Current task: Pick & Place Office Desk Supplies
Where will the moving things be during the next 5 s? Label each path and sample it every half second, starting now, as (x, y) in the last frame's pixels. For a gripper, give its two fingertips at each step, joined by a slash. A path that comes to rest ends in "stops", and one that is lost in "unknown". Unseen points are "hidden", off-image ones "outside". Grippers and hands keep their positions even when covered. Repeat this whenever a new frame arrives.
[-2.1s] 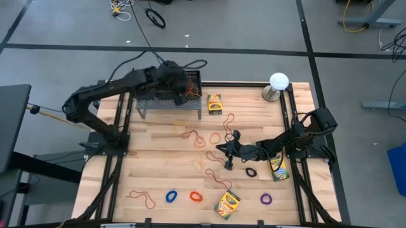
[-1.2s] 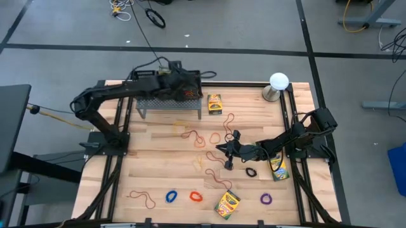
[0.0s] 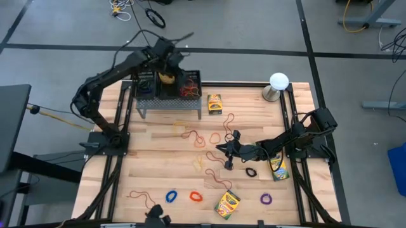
yellow crayon box: (227, 205) (227, 205) (227, 205) (227, 205) (227, 205) (227, 205) (226, 204) (225, 195) (225, 189) (224, 189) (221, 192)
robot's left gripper: (186, 73)/(190, 78) (192, 83)/(193, 87) (191, 110)/(191, 111) (185, 122)/(185, 123) (185, 125)/(185, 126) (186, 127)/(186, 127) (186, 127)/(186, 127) (186, 125)/(186, 125) (185, 131)/(185, 132) stops
robot's right gripper: (216, 147)/(216, 146) (216, 147)/(216, 146) (216, 147)/(216, 146) (214, 155)/(214, 154) (227, 186)/(228, 184) (231, 198)/(234, 194) (231, 198)/(231, 198) (227, 187)/(227, 187) (229, 182)/(230, 181) (227, 179)/(229, 172) (225, 185)/(227, 179)

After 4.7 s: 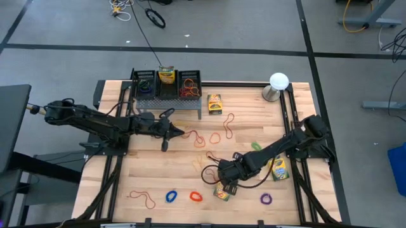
yellow crayon box: (223, 189) (219, 193) (222, 191) (219, 186) (217, 181) (216, 179) (216, 179) (215, 178) (214, 177) (212, 179) (196, 160)
robot's left gripper: (185, 132)/(185, 134) (184, 133)/(184, 134) (184, 133)/(184, 134) (194, 152)/(193, 157) (210, 170)/(209, 179) (215, 174)/(214, 182) (214, 175)/(213, 180) (212, 171)/(211, 177) (212, 171)/(211, 177) (206, 168)/(204, 178) (178, 145)/(178, 151)
robot's right gripper: (227, 179)/(229, 172) (223, 187)/(225, 182) (226, 182)/(226, 182) (224, 177)/(224, 177) (222, 173)/(222, 173) (219, 175)/(219, 175) (217, 178)/(219, 169) (218, 182)/(221, 170) (216, 180)/(217, 174) (215, 181)/(216, 175) (199, 163)/(200, 158)

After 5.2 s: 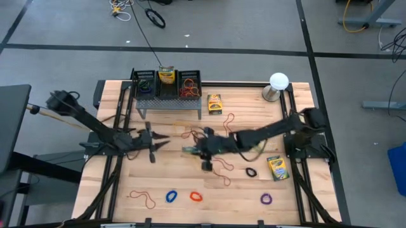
yellow crayon box: (190, 152) (183, 146) (180, 142) (180, 142) (180, 142) (180, 142) (180, 142) hidden hidden (165, 79) (167, 82)
robot's left gripper: (170, 137)/(170, 141) (166, 130)/(167, 133) (166, 131)/(167, 134) (168, 131)/(169, 135) (174, 134)/(174, 134) (180, 133)/(180, 142) (182, 136)/(181, 147) (181, 137)/(181, 142) (167, 107)/(166, 112) (167, 74)/(166, 79) (169, 79)/(169, 83)
robot's right gripper: (192, 152)/(193, 147) (182, 142)/(183, 137) (182, 144)/(182, 138) (181, 146)/(182, 135) (203, 145)/(203, 144) (212, 141)/(213, 141) stops

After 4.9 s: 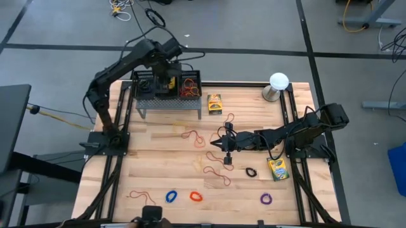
long red rubber band: (192, 136) (192, 136) (192, 136) (192, 136) (192, 136) (192, 136) (192, 136) (192, 136) (192, 136) (192, 132) (190, 114)
robot's left gripper: (168, 78)/(168, 82) (170, 79)/(169, 83) (168, 77)/(168, 83) (167, 72)/(167, 78) (167, 71)/(168, 77) (164, 71)/(164, 76) (180, 105)/(180, 106) (182, 130)/(182, 130) (190, 130)/(191, 136) (192, 130)/(193, 134) (190, 137)/(190, 137)
robot's right gripper: (211, 143)/(211, 143) (211, 144)/(211, 143) (211, 144)/(211, 144) (211, 144)/(211, 144) (210, 144)/(210, 143) (209, 143)/(210, 143) (214, 143)/(214, 143) (219, 151)/(219, 151) stops

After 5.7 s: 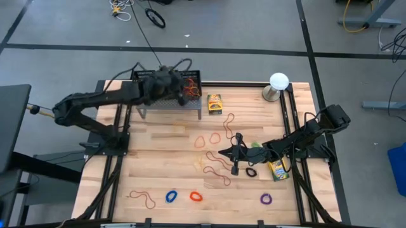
long red rubber band: (228, 126) (228, 126) (228, 126) (228, 126) (228, 126) (228, 126) (228, 126) (228, 126) (228, 126) hidden (218, 115)
robot's left gripper: (188, 80)/(188, 80) (190, 79)/(190, 80) (186, 85)/(189, 91) (189, 137)/(189, 138) (185, 141)/(185, 141) (185, 140)/(185, 141) (176, 130)/(176, 130) (176, 131)/(176, 132) (176, 133)/(176, 133) (176, 132)/(177, 133) (175, 118)/(175, 118)
robot's right gripper: (219, 152)/(219, 152) (219, 152)/(219, 152) (219, 152)/(219, 152) (220, 148)/(220, 148) (223, 141)/(225, 138) (219, 137)/(222, 132) (217, 135)/(217, 134) (217, 134)/(219, 131) (225, 130)/(231, 125) (227, 129)/(227, 129) (222, 120)/(222, 120)

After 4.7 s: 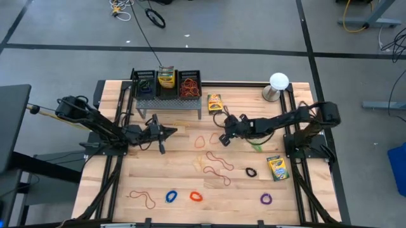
long red rubber band: hidden (214, 109) (196, 85) (189, 85) stops
robot's left gripper: (178, 128)/(178, 129) (174, 114)/(174, 115) (175, 116)/(175, 117) (175, 117)/(175, 117) (175, 117)/(175, 117) (176, 120)/(176, 121) (180, 123)/(180, 124) (180, 126)/(180, 126) (186, 144)/(186, 144) (177, 169)/(177, 169) (172, 186)/(172, 186)
robot's right gripper: (225, 128)/(225, 127) (215, 108)/(215, 108) (197, 82)/(197, 82) (191, 81)/(192, 81) (189, 83)/(193, 79) (204, 105)/(204, 105) (218, 134)/(219, 134) (221, 145)/(222, 145) stops

